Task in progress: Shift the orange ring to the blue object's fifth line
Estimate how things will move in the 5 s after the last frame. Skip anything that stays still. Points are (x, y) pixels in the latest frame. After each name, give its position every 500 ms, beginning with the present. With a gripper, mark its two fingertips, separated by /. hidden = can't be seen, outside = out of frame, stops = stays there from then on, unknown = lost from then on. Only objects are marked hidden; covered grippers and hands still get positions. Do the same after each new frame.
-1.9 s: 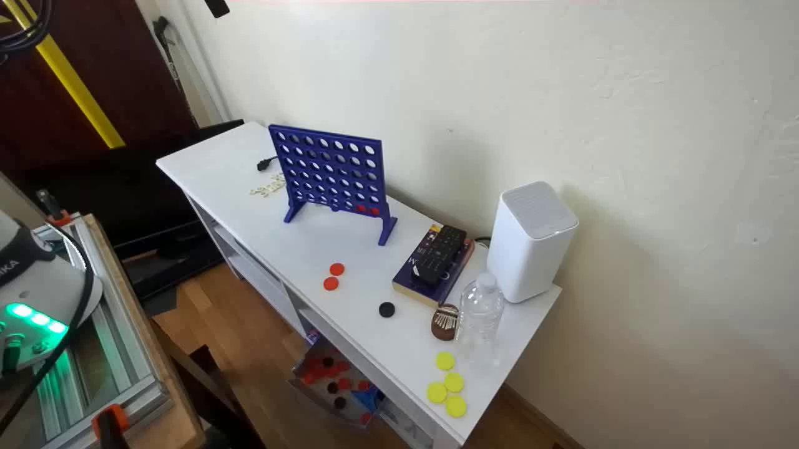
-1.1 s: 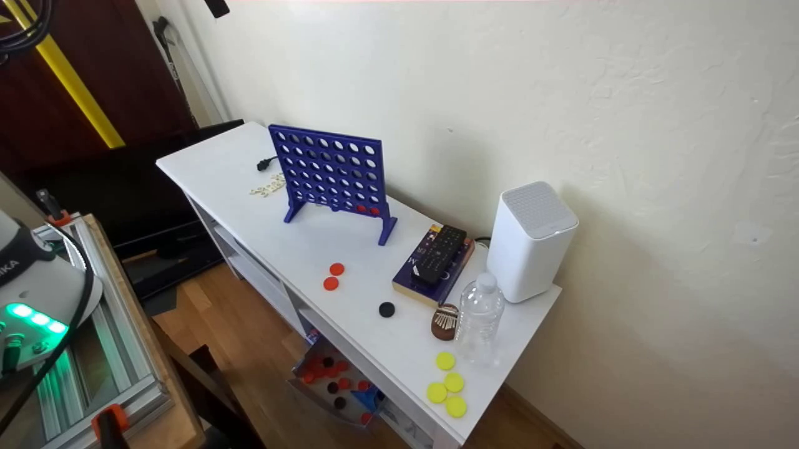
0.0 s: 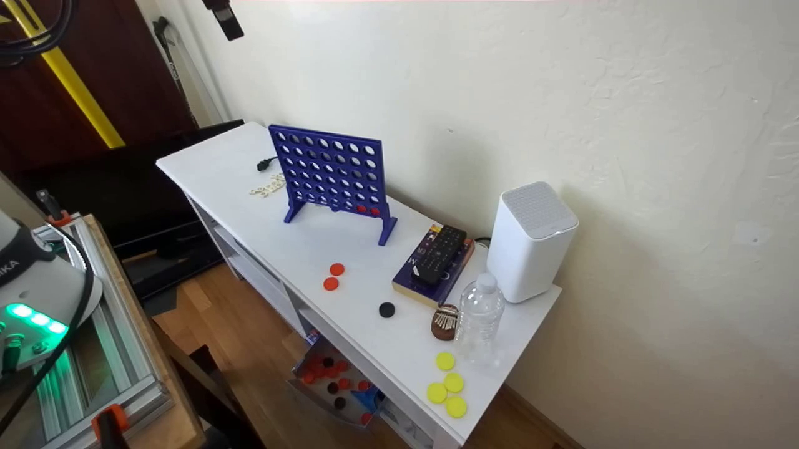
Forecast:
gripper: (238, 38)/(229, 13) (261, 105)/(262, 73) (262, 148)/(266, 115) (265, 149)/(269, 117) (271, 198)/(272, 168) (304, 235)/(296, 206) (308, 252)/(296, 224) (306, 257)/(294, 229) (316, 262)/(301, 235) (332, 266)/(313, 239) (344, 265)/(324, 240)

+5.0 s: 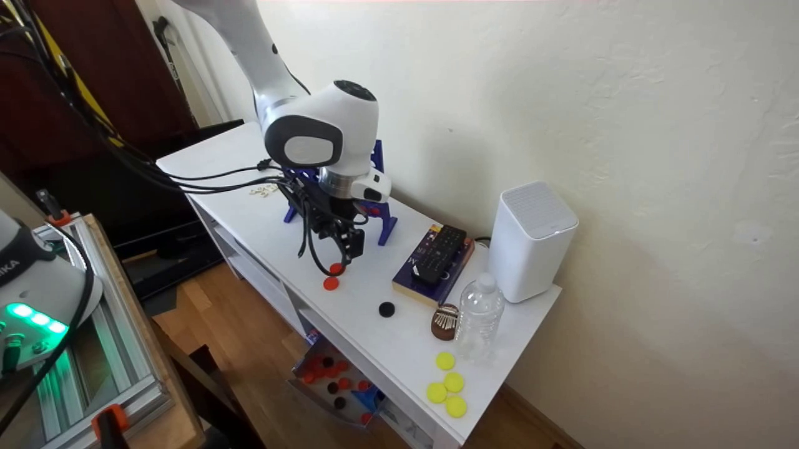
gripper: (344, 265)/(324, 240) (351, 269)/(328, 247) (354, 275)/(328, 255) (352, 281)/(326, 262) (352, 282)/(328, 264) (355, 281)/(330, 262) (352, 279)/(333, 265) (349, 275)/(334, 264) (347, 272)/(334, 263) stops

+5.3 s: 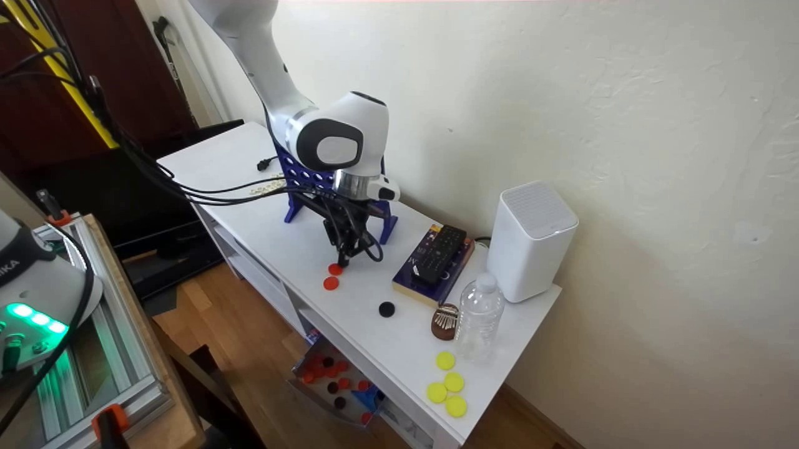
gripper: (343, 267)/(342, 267) (349, 274)/(336, 265) (353, 275)/(328, 257) (350, 276)/(325, 259) (349, 276)/(326, 260) (349, 276)/(325, 262) stops

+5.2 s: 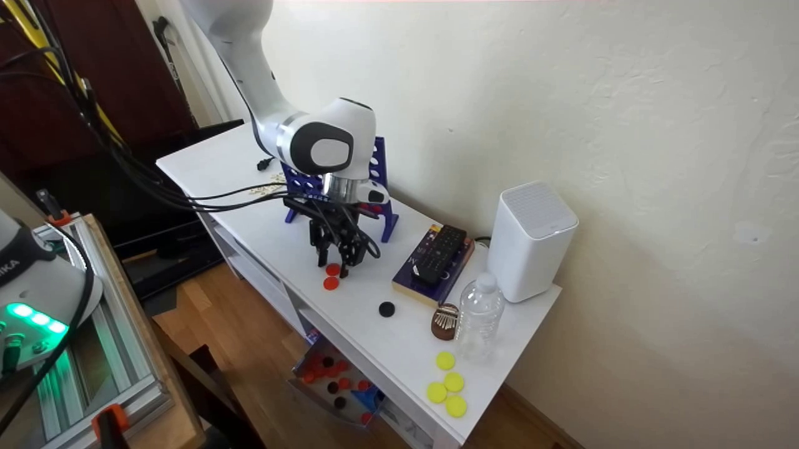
orange disc: (333, 269) (333, 269) (333, 269) (333, 267) (337, 263) (339, 253) (336, 227) (330, 202) (325, 187) (326, 167) (325, 156)
gripper: (343, 277)/(323, 267) (343, 277)/(323, 266) (342, 276)/(327, 267) (340, 270)/(330, 264) (343, 265)/(333, 259) (345, 258)/(335, 251) (343, 233)/(332, 226) (336, 202)/(325, 195) (333, 189)/(320, 182) (334, 167)/(321, 161) (332, 148)/(318, 143)

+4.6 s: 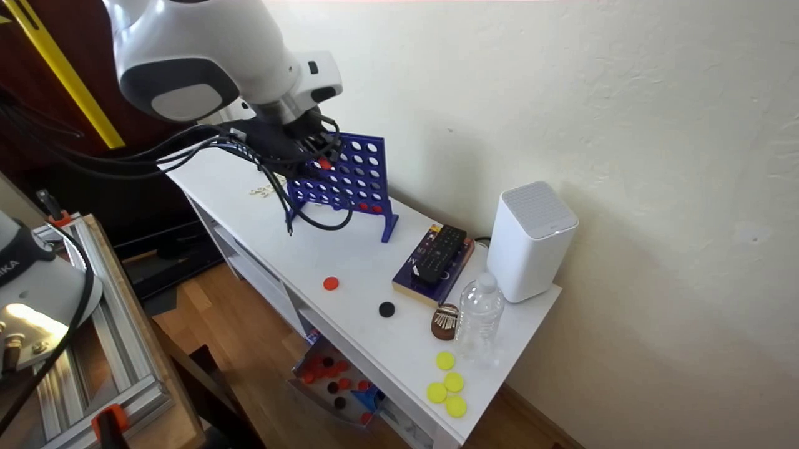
orange disc: (326, 162) (324, 154) (323, 146) (322, 136) (320, 126) (321, 121) (319, 120) (319, 120) (318, 120) (322, 121) (326, 121)
gripper: (334, 163)/(321, 157) (332, 145)/(318, 140) (331, 144)/(317, 139) (330, 136)/(316, 131) (329, 126)/(315, 121) (329, 120)/(315, 115) (329, 120)/(314, 115) (328, 120)/(313, 115) (327, 120)/(313, 115) (331, 121)/(316, 116) (336, 121)/(321, 116)

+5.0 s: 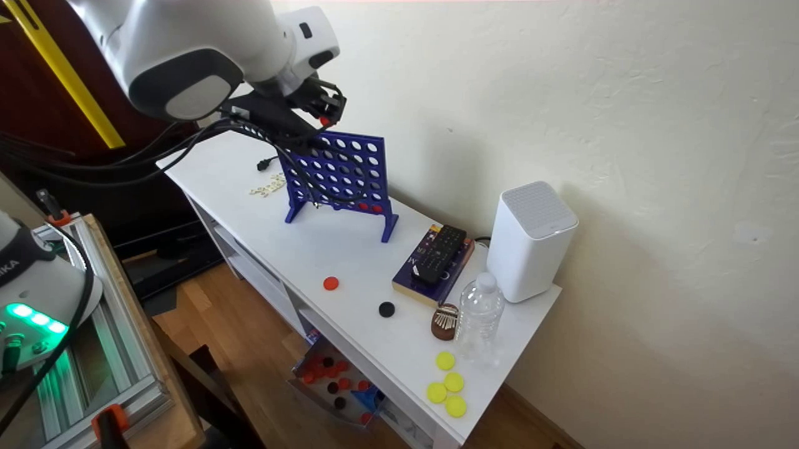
orange disc: (326, 121) (326, 126) (329, 127) (333, 129) (336, 130) stops
gripper: (336, 121)/(321, 116) (335, 125)/(321, 121) (337, 122)/(322, 119) (341, 124)/(327, 120) (343, 128)/(328, 124) stops

